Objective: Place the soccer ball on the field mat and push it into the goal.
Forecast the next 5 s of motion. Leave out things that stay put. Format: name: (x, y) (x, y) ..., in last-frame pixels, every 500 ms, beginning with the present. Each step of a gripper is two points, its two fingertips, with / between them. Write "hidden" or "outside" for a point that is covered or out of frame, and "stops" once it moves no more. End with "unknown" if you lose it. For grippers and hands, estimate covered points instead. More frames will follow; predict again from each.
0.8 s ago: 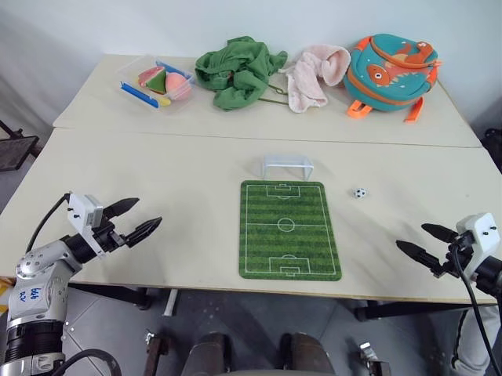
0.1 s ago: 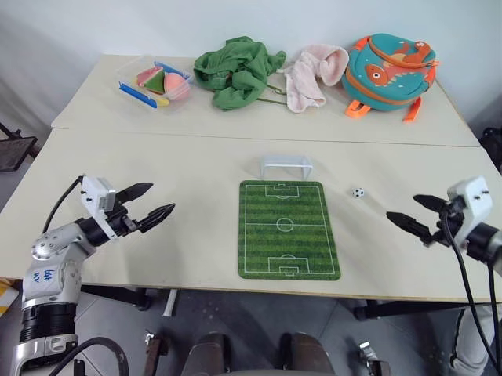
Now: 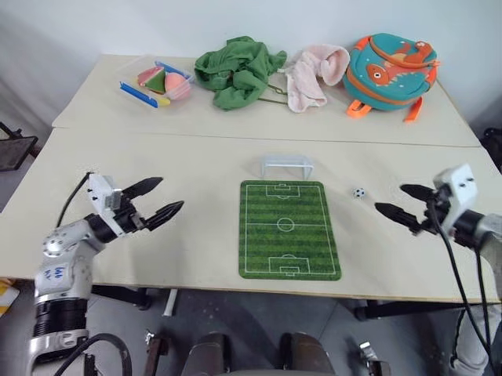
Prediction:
small black-and-white soccer ball: (359, 193) (359, 193) (358, 193) (292, 238) (283, 256) (283, 256) (284, 257) (281, 252) (275, 243) (272, 172) (290, 161)
left gripper: (163, 178)/(184, 201) (193, 172)/(209, 203) (193, 175)/(208, 208) (185, 212)/(191, 248) (175, 232)/(180, 269) (175, 230)/(180, 267) (174, 228)/(180, 265) (175, 229)/(180, 267) (176, 231)/(180, 269) (176, 220)/(182, 257) (159, 198)/(173, 225)
right gripper: (399, 186)/(375, 204) (363, 181)/(342, 197) (355, 187)/(348, 196) (285, 233)/(285, 247) (275, 251)/(278, 265) (274, 248)/(279, 265) (274, 245)/(279, 265) (273, 246)/(276, 261) (271, 250)/(271, 254) (302, 174)/(302, 177) (354, 190)/(344, 212)

